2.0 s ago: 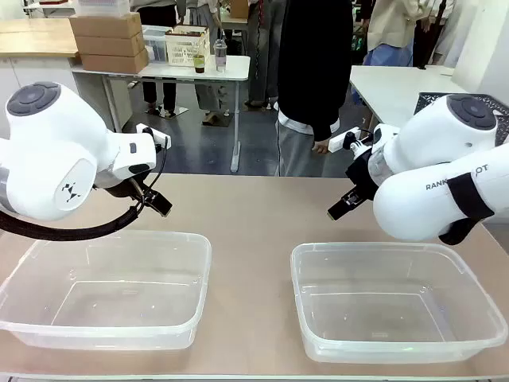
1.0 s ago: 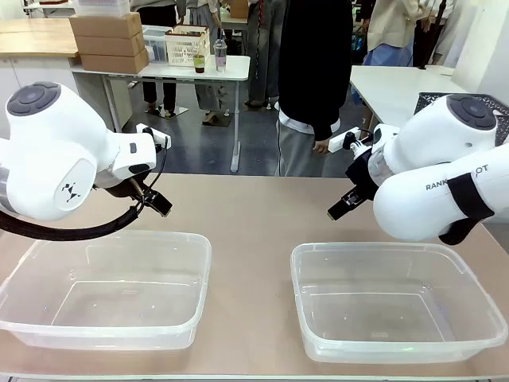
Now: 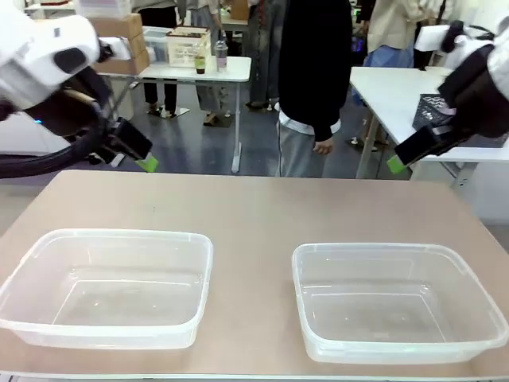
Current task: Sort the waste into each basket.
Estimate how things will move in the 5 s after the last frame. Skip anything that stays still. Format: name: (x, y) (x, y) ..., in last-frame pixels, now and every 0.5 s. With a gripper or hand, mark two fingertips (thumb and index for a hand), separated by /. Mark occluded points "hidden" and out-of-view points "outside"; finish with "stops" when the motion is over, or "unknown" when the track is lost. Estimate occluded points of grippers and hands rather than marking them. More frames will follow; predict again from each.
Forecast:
dark gray perforated basket: (464, 121) (464, 121) (464, 126) (447, 151) (417, 198) stops
crushed red can: hidden hidden (478, 131) (468, 159) (432, 209) (432, 210) (432, 210) (432, 210) hidden hidden hidden
dented red cola can: hidden hidden hidden (441, 143) (405, 189) (404, 190) (402, 190) (400, 190) hidden hidden hidden
plastic bottle with pink label and blue cap: hidden hidden hidden (400, 119) (367, 157) (367, 158) hidden hidden hidden hidden hidden
crushed clear plastic bottle: hidden (452, 106) (455, 108) hidden (402, 180) (402, 181) hidden hidden hidden hidden hidden
hand on the left: (331, 150)/(319, 153) (309, 146)/(303, 151) (263, 162)/(259, 168) (258, 168)/(254, 175) (274, 170)/(270, 177) (289, 174)/(284, 181) outside (416, 182)/(406, 198) outside outside outside
hand on the right: outside (410, 97)/(418, 98) (435, 103)/(443, 102) (443, 121)/(457, 120) (431, 167)/(448, 166) (428, 170)/(446, 174) (418, 183)/(440, 208) (421, 189)/(437, 185) outside outside outside
robot's left gripper: (148, 167)/(111, 158) (113, 109)/(94, 126) (14, 24)/(43, 84) (20, 34)/(43, 90) (19, 34)/(42, 90) (21, 95)/(22, 135) outside outside outside (35, 253)/(1, 257) (42, 256)/(5, 259)
robot's right gripper: (431, 152)/(391, 165) (460, 146)/(443, 124) outside outside outside (451, 150)/(447, 96) (265, 251)/(216, 229) (264, 261)/(212, 242) (224, 308)/(164, 303) (230, 305)/(172, 301) (237, 299)/(184, 294)

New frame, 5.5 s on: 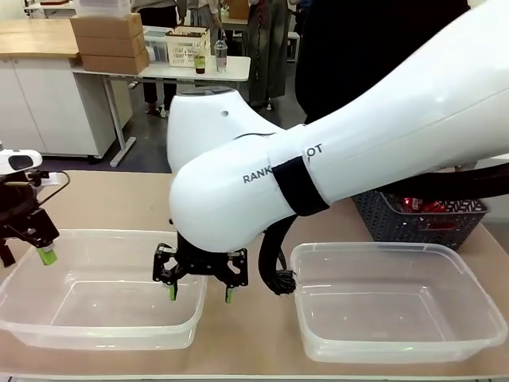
clear plastic bin: (104, 289) (104, 289) (100, 286) (100, 283) (116, 268) (138, 251) (148, 255) (207, 238) (228, 234) (248, 231) (243, 239)
crushed red can: (433, 213) (433, 213) (435, 213) (434, 214) (433, 214) (432, 216) (425, 219) (424, 220) (419, 211) (414, 203) (418, 212)
crushed clear plastic bottle: hidden hidden (414, 204) (407, 202) (404, 199) hidden (435, 200) (437, 201) hidden hidden hidden
hand on the left: outside outside outside outside outside (435, 193)/(436, 205) outside (426, 195)/(424, 211) (421, 184)/(419, 200) (417, 174)/(414, 189) (416, 191)/(406, 203)
hand on the right: outside outside outside (430, 205)/(440, 208) (419, 200)/(433, 201) (423, 181)/(438, 199) (412, 168)/(421, 170) (408, 161)/(420, 170) (419, 172)/(431, 185) (429, 183)/(443, 201) (428, 197)/(443, 207)
robot's left gripper: (46, 264)/(9, 265) (35, 263)/(28, 263) (34, 262)/(26, 262) (35, 261)/(32, 261) (36, 248)/(34, 248) (70, 225)/(67, 226) (68, 232)/(65, 233) (136, 208)/(133, 209) (182, 197)/(179, 198) (178, 194)/(175, 195) (170, 205)/(168, 205)
robot's right gripper: (224, 300)/(175, 296) (220, 293)/(184, 292) (207, 294)/(195, 294) (200, 292)/(198, 292) (217, 272)/(214, 272) (267, 272)/(263, 272) (259, 268)/(256, 268) (321, 249)/(318, 249) (357, 253)/(354, 252) (347, 253)/(344, 252) (344, 258)/(341, 257)

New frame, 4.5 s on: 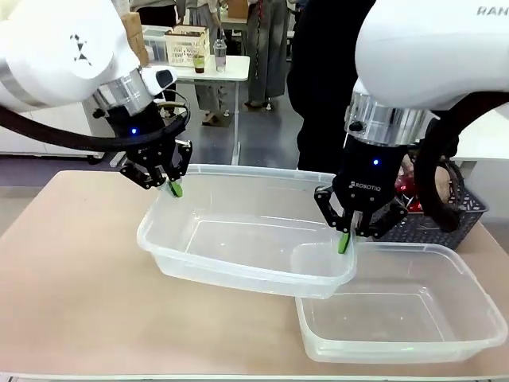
crushed red can: (414, 203) (418, 212) (418, 212) hidden (258, 198) (242, 223) (216, 265) (215, 265) (214, 265) (212, 266) (206, 270)
crushed black can: hidden hidden hidden hidden hidden hidden hidden (234, 233) (227, 236) (218, 239) (203, 243)
dented red cola can: (406, 188) hidden hidden (407, 186) (406, 186) (406, 188) (406, 191) (405, 192) (337, 178) (251, 160) (245, 219)
hand on the left: (417, 174)/(414, 189) (416, 191)/(406, 203) (416, 181)/(414, 196) outside (274, 165)/(259, 185) (301, 144)/(291, 165) (346, 108)/(344, 132) (280, 155)/(268, 168) (262, 154)/(248, 178) (257, 141)/(241, 181) (265, 148)/(260, 167)
hand on the right: (429, 183)/(443, 201) (428, 197)/(443, 207) (429, 195)/(445, 207) outside (392, 188)/(404, 180) outside outside (403, 186)/(425, 188) outside outside outside
robot's left gripper: (178, 194)/(175, 195) (170, 205)/(168, 205) stops

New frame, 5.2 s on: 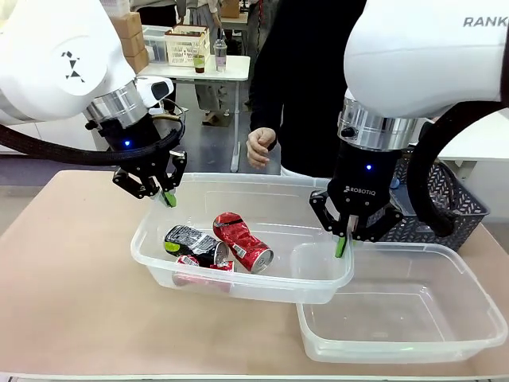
clear plastic bin: (243, 237) (243, 237) (243, 237) (241, 208) (239, 179) (238, 167) (237, 164) (238, 162) (238, 164) (236, 159) (228, 152)
crushed red can: (204, 271) (204, 271) (204, 271) (205, 240) (206, 208) (207, 195) (207, 191) (208, 187) (209, 189) (209, 184) (205, 172)
crushed black can: (196, 245) (196, 245) (196, 245) (197, 215) (197, 185) (198, 174) (198, 170) (199, 168) (199, 170) (199, 166) (198, 156)
dented red cola can: (243, 242) (243, 242) (243, 242) (241, 213) (239, 185) (238, 174) (237, 171) (237, 170) (236, 171) (233, 167) (227, 159)
hand on the left: (268, 151)/(267, 161) (236, 133)/(249, 159) (189, 123)/(200, 163) (191, 119)/(193, 160) (193, 115)/(187, 157) (194, 114)/(185, 156) (195, 114)/(185, 155) (196, 117)/(185, 156) (193, 120)/(183, 157) (191, 117)/(182, 153) (180, 115)/(176, 149)
hand on the right: outside outside (336, 127)/(326, 174) (329, 129)/(317, 175) (322, 131)/(308, 176) (320, 131)/(305, 177) (319, 127)/(304, 172) (310, 123)/(304, 167) (297, 125)/(301, 170) (292, 122)/(293, 165) (285, 122)/(282, 165)
robot's left gripper: (172, 203)/(169, 204) (172, 203)/(169, 204) (171, 203)/(168, 204) (174, 146)/(171, 147) (177, 143)/(175, 143) (176, 143)/(174, 143) (183, 141)/(166, 144) (187, 120)/(160, 125) (188, 118)/(148, 126) (190, 124)/(150, 132) (190, 123)/(150, 131)
robot's right gripper: (344, 257)/(341, 256) (344, 257)/(341, 256) (343, 256)/(340, 255) (325, 193)/(323, 193) (317, 181)/(314, 180) (316, 180)/(314, 180) (332, 174)/(300, 166) (341, 139)/(304, 118) (361, 147)/(323, 124) stops

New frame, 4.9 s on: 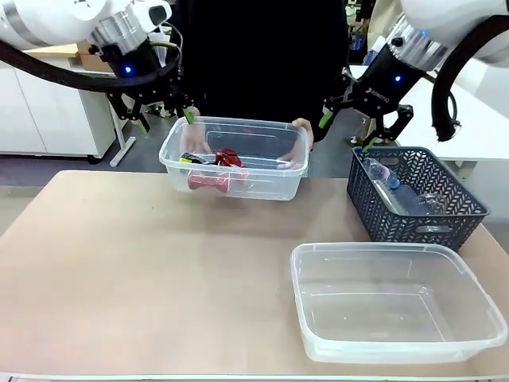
clear plastic bin: (235, 158) (181, 142) (75, 170) (77, 193) stops
crushed red can: (208, 181) (169, 148) (72, 161) (76, 180) stops
crushed black can: (200, 163) (174, 138) (102, 158) (103, 176) stops
dented red cola can: (232, 164) (187, 148) (84, 174) (85, 198) stops
plastic bottle with pink label and blue cap: (381, 173) (381, 173) (381, 173) (381, 173) (381, 173) (381, 173) hidden (422, 196) (415, 191) (427, 200) (425, 216)
crushed clear plastic bottle: (432, 204) (432, 204) (432, 204) (432, 204) (431, 204) (427, 205) (430, 204) (397, 201) (409, 204) (403, 204) (400, 202)
hand on the left: (190, 115)/(183, 151) (134, 117)/(136, 139) (67, 139)/(56, 133) (68, 156)/(52, 154) outside outside (410, 183)/(398, 201) (396, 201)/(381, 197) (421, 156)/(418, 181) (409, 190)/(400, 199) (429, 166)/(423, 184)
hand on the right: (293, 123)/(293, 165) (260, 122)/(252, 163) (270, 138)/(280, 157) (328, 171)/(332, 175) outside (332, 146)/(337, 159) (399, 159)/(409, 175) (405, 195)/(437, 209) (414, 184)/(434, 201) (409, 175)/(430, 186) (409, 158)/(424, 167)
robot's left gripper: (190, 122)/(150, 130) (203, 127)/(159, 139) (293, 196)/(242, 211) (309, 206)/(259, 218) (320, 271)/(271, 277) (326, 284)/(276, 289) (328, 280)/(279, 286) (325, 281)/(277, 286) (325, 282)/(276, 287) (306, 287)/(297, 288) (307, 285)/(291, 286)
robot's right gripper: (361, 147)/(322, 125) (421, 147)/(376, 120) outside outside outside/(493, 256) outside/(492, 258) outside/(472, 277) (498, 273)/(456, 273) (481, 270)/(441, 270) (460, 284)/(452, 284) (468, 286)/(455, 287)

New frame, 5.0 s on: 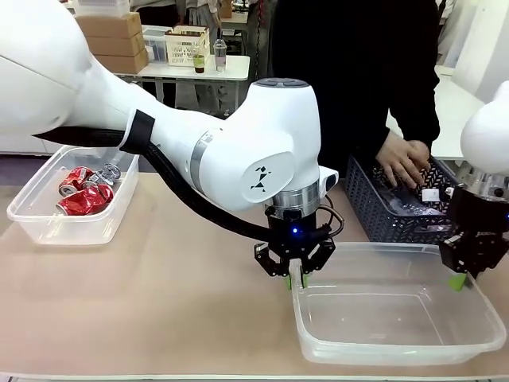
clear plastic bin: (394, 304) (396, 303) (404, 305) (382, 267) (314, 232) (246, 208) stops
plastic bottle with pink label and blue cap: (425, 216) (424, 219) (403, 205) hidden hidden (418, 199) (411, 190) (404, 181) hidden (248, 167) (247, 211)
crushed clear plastic bottle: (400, 202) (402, 208) (425, 196) hidden hidden (398, 197) (406, 192) (409, 162) (393, 139) (361, 142) (309, 88)
hand on the left: (429, 166)/(423, 184) (418, 207)/(407, 211) (398, 177)/(392, 189) (400, 189)/(385, 195) (397, 178)/(389, 187) (406, 184)/(400, 192) (395, 177)/(394, 189) (366, 155)/(361, 168) (301, 128)/(293, 144) (264, 128)/(254, 140) (311, 102)/(298, 112)
hand on the right: (409, 158)/(424, 167) (392, 152)/(429, 177) (404, 176)/(437, 189) (403, 174)/(418, 195) (404, 173)/(417, 186) (403, 173)/(415, 191) (410, 175)/(429, 191) (397, 162)/(418, 167) (387, 139)/(402, 145) (383, 154)/(391, 174) outside
robot's left gripper: (307, 285)/(291, 286) (298, 288)/(294, 288) (297, 276)/(294, 277) (261, 241)/(257, 242) (192, 208)/(189, 209) (157, 189)/(154, 190) stops
robot's right gripper: (468, 286)/(455, 287) (466, 287)/(464, 287) (487, 294)/(484, 294) (477, 256)/(474, 255) (391, 200)/(388, 199) (340, 193)/(337, 192) stops

